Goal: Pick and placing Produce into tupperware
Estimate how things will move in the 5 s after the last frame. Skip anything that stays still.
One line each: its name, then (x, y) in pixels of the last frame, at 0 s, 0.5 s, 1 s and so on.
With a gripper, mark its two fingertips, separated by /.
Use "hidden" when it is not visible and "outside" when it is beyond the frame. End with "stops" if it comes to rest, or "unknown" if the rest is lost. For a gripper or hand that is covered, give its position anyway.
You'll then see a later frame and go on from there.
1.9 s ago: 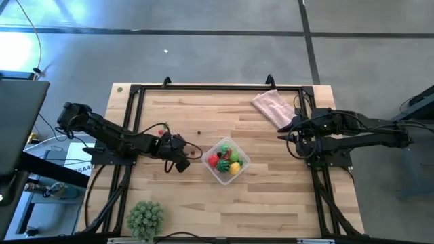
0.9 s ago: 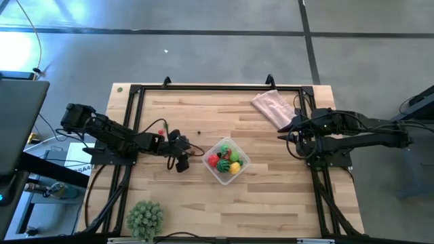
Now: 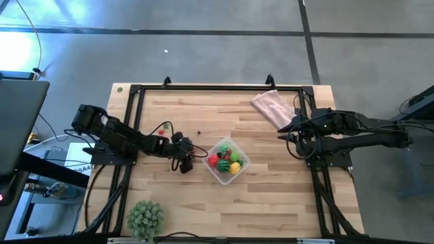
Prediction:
dark red cherry: (190, 154) (190, 154) (190, 154) (190, 153) (197, 149) (207, 143) (218, 144) (225, 150) (229, 150) stops
robot's left gripper: (194, 150)/(196, 156) (194, 150)/(196, 156) (194, 151)/(195, 154) (194, 151)/(195, 154) (198, 151)/(199, 153) (207, 140)/(208, 142) (216, 141)/(217, 143) (219, 154)/(219, 156) (219, 156)/(219, 159) (220, 152)/(220, 159) (221, 145)/(222, 151)

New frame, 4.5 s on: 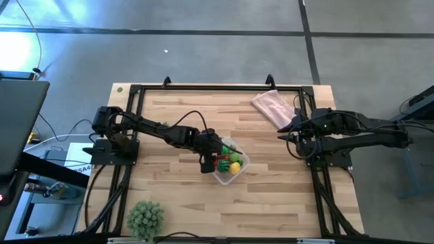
robot's left gripper: (220, 152)/(220, 159) (221, 145)/(222, 151) (206, 126)/(208, 129) (199, 125)/(201, 128) (194, 127)/(195, 130) (194, 127)/(196, 133) (194, 130)/(196, 137) (198, 130)/(200, 137) stops

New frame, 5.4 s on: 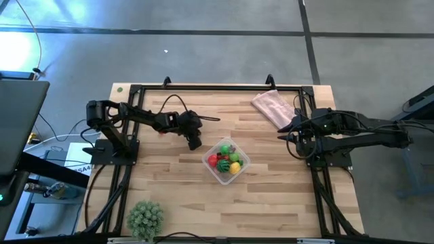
small dark berry: (199, 133) hidden hidden hidden hidden hidden hidden hidden hidden (216, 154) (216, 154)
robot's left gripper: (200, 133)/(201, 135) (213, 128)/(214, 130) (230, 132)/(230, 135) (222, 146)/(221, 149) (220, 153)/(220, 156) (221, 153)/(220, 156) (225, 146)/(225, 153) (221, 132)/(222, 138) (219, 135)/(220, 140) (201, 132)/(203, 136) (172, 127)/(176, 129)

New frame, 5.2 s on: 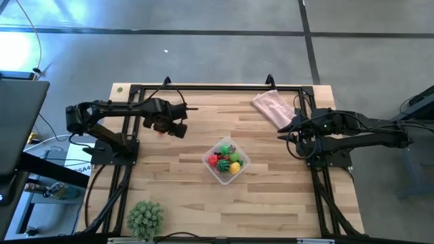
robot's left gripper: (167, 131)/(171, 132) (159, 129)/(163, 130) (158, 126)/(162, 127) (158, 126)/(163, 129) (155, 126)/(164, 130) (157, 130)/(164, 134) (157, 129)/(164, 133) (160, 129)/(165, 133) (160, 130)/(164, 133) (160, 130)/(164, 132) (164, 129)/(167, 131)

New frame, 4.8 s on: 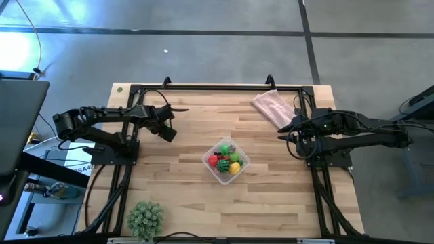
robot's left gripper: (161, 130)/(164, 132) (175, 122)/(178, 124) (210, 113)/(211, 116) (224, 137)/(225, 141) (223, 147)/(223, 151) (220, 149)/(220, 153) (220, 151)/(220, 154) (221, 151)/(221, 154) (221, 148)/(221, 156) (229, 136)/(229, 144) (233, 107)/(235, 113)

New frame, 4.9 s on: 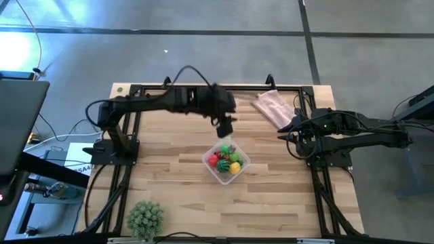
robot's left gripper: (235, 112)/(236, 118) (226, 98)/(227, 101) (208, 111)/(208, 112) (164, 109)/(164, 109) (134, 114)/(134, 114) (141, 119)/(141, 119) (162, 125)/(162, 125) (169, 126)/(169, 126) (171, 130)/(171, 131) stops
robot's right gripper: (278, 137)/(278, 133) (278, 137)/(278, 133) (278, 138)/(278, 133) (278, 138)/(278, 133) (278, 137)/(278, 133) (278, 137)/(278, 133) (278, 137)/(278, 133) (278, 137)/(278, 133) (278, 137)/(278, 133) (272, 126)/(273, 122) (316, 92)/(317, 87)

